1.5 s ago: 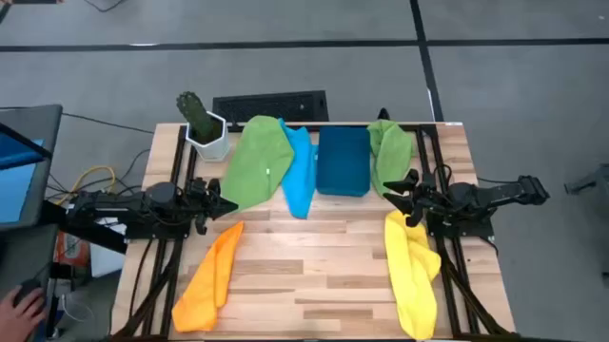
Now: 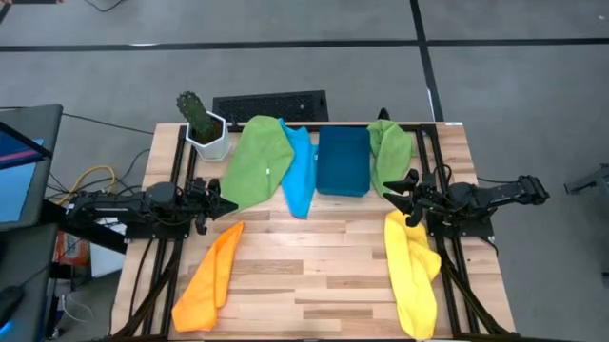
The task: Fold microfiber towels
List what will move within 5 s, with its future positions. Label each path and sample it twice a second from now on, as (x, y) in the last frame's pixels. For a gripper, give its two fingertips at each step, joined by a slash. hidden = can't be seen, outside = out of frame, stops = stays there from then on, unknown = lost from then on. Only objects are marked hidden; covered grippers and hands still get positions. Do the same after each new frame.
robot's left gripper: (238, 207)/(238, 207) (238, 207)/(238, 207) (238, 204)/(238, 205) (239, 199)/(239, 199) (236, 183)/(236, 183) (234, 178)/(234, 178) (222, 167)/(220, 167) (205, 154)/(201, 156) (217, 160)/(214, 160) stops
robot's right gripper: (382, 195)/(382, 184) (382, 195)/(382, 184) (382, 195)/(382, 184) (382, 195)/(382, 184) (384, 191)/(383, 182) (387, 186)/(383, 183) (392, 175)/(388, 172) (386, 197)/(395, 191) (409, 208)/(417, 201) (406, 205)/(416, 201) (398, 211)/(409, 210)

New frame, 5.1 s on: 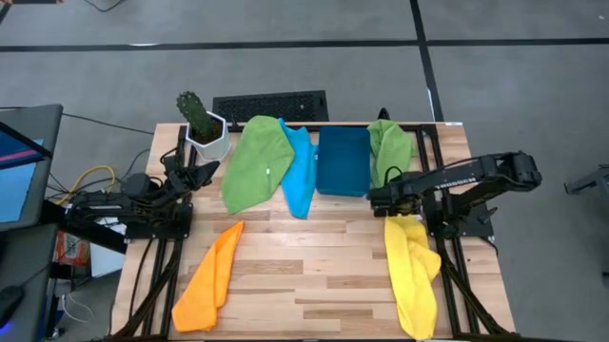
yellow microfiber towel: (412, 273) (412, 273) (412, 273) (412, 273) (412, 273) (411, 273) (410, 273) (409, 273) (408, 274) (402, 275) (349, 239)
robot's left gripper: (220, 162)/(218, 162) (221, 163)/(219, 163) (224, 165)/(222, 165) (223, 164)/(222, 164) (222, 162)/(220, 162) (224, 164)/(223, 164) (227, 167)/(226, 167) (228, 168)/(227, 168) (226, 165)/(226, 165) (229, 169)/(229, 169) (244, 176)/(243, 177)
robot's right gripper: (398, 211)/(408, 210) (403, 208)/(411, 210) (395, 205)/(399, 206) (395, 201)/(399, 201) (393, 213)/(408, 215) (354, 220)/(355, 220) (332, 218)/(334, 217) (379, 207)/(395, 204) (376, 215)/(386, 214) (352, 222)/(352, 222) (303, 206)/(304, 205)

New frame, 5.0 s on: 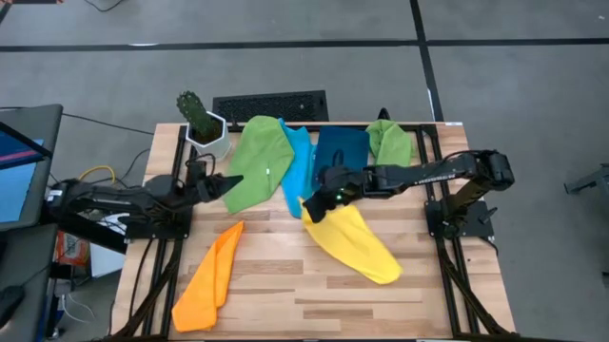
yellow microfiber towel: (349, 239) (336, 237) (323, 235) (309, 233) (310, 233) (311, 233) (312, 233) (311, 231) (310, 229) (304, 217) (297, 201)
robot's left gripper: (244, 176)/(243, 177) (266, 180)/(267, 184) (280, 190)/(279, 196) (279, 201)/(277, 213) (276, 208)/(273, 219) (275, 215)/(272, 226) (274, 226)/(270, 236) (272, 224)/(268, 235) (271, 220)/(269, 232) (271, 223)/(270, 224) (260, 210)/(260, 210)
robot's right gripper: (303, 206)/(304, 205) (295, 209)/(295, 209) (291, 202)/(291, 202) (295, 203)/(295, 202) (298, 208)/(298, 207) (298, 208)/(298, 207) (297, 203)/(297, 203) (297, 201)/(297, 200) (295, 200)/(295, 199) (295, 200)/(295, 199) (302, 192)/(302, 191)

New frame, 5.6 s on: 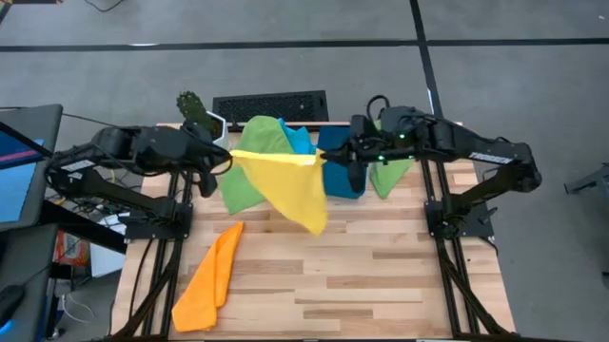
yellow microfiber towel: (288, 182) (289, 198) (285, 220) (295, 242) (293, 252) (292, 255) (292, 256) (292, 256) (294, 250) (299, 228) (304, 194)
robot's left gripper: (234, 156)/(234, 156) (246, 186)/(246, 186) (247, 226)/(247, 226) (244, 274)/(244, 274) (244, 287)/(244, 287) (252, 281)/(252, 281) (255, 279)/(255, 279) (256, 279)/(256, 279) (250, 287)/(250, 287) (261, 226)/(261, 226) (257, 160)/(257, 160)
robot's right gripper: (320, 158)/(320, 157) (315, 187)/(315, 186) (316, 242)/(316, 240) (325, 293)/(325, 290) (314, 314)/(315, 300) (312, 323)/(310, 309) (313, 331)/(309, 317) (314, 326)/(312, 316) (321, 318)/(321, 317) (332, 235)/(332, 235) (352, 167)/(352, 166)

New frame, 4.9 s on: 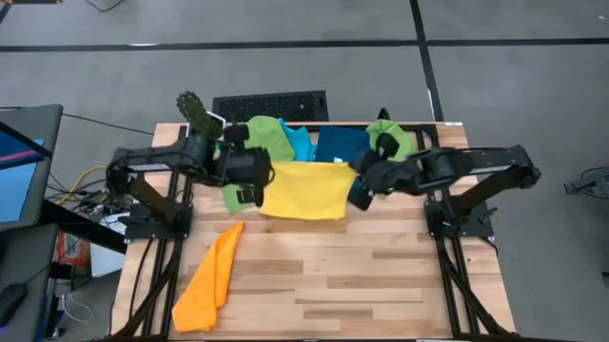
yellow microfiber towel: (304, 189) (303, 214) (297, 266) (302, 281) (302, 277) (302, 273) stops
robot's left gripper: (259, 162)/(259, 162) (253, 221)/(253, 221) (249, 288)/(249, 288) (257, 313)/(257, 313) (251, 274)/(251, 274) (257, 255)/(257, 255) (260, 250)/(260, 250) (255, 250)/(255, 250) (256, 248)/(256, 249) (255, 236)/(255, 247) (262, 264)/(263, 267)
robot's right gripper: (349, 167)/(349, 167) (345, 231)/(345, 231) (345, 313)/(345, 313) (350, 318)/(350, 318) (342, 274)/(342, 274) (345, 258)/(345, 258) (344, 249)/(345, 248) (342, 250)/(342, 247) (339, 244)/(340, 241) (335, 241)/(338, 231) (328, 275)/(330, 269)

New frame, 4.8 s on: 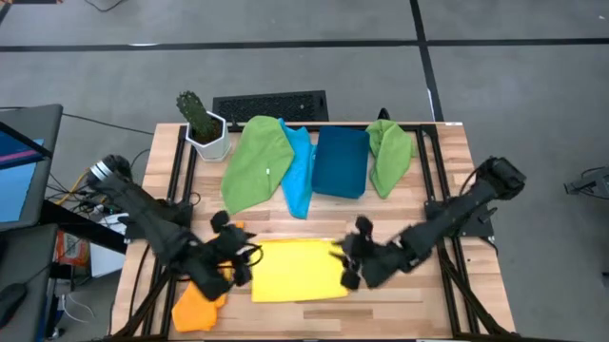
yellow microfiber towel: (300, 270) (300, 270) (300, 270) (300, 270) (301, 269) (301, 267) (303, 266) (304, 264) (306, 260) stops
robot's left gripper: (257, 236)/(261, 245) (268, 284)/(268, 285) (265, 293)/(265, 293) (263, 279)/(263, 279) (262, 246)/(262, 246) (262, 236)/(262, 236) (262, 229)/(262, 229) (265, 246)/(265, 246) (269, 237)/(269, 237) (274, 225)/(274, 225) (265, 257)/(265, 257)
robot's right gripper: (329, 251)/(332, 242) (331, 289)/(331, 288) (337, 288)/(337, 288) (336, 267)/(337, 265) (336, 239)/(336, 238) (335, 237)/(336, 236) (337, 232)/(338, 231) (338, 231)/(339, 229) (346, 228)/(347, 227) (343, 229)/(343, 228) (334, 276)/(335, 275)

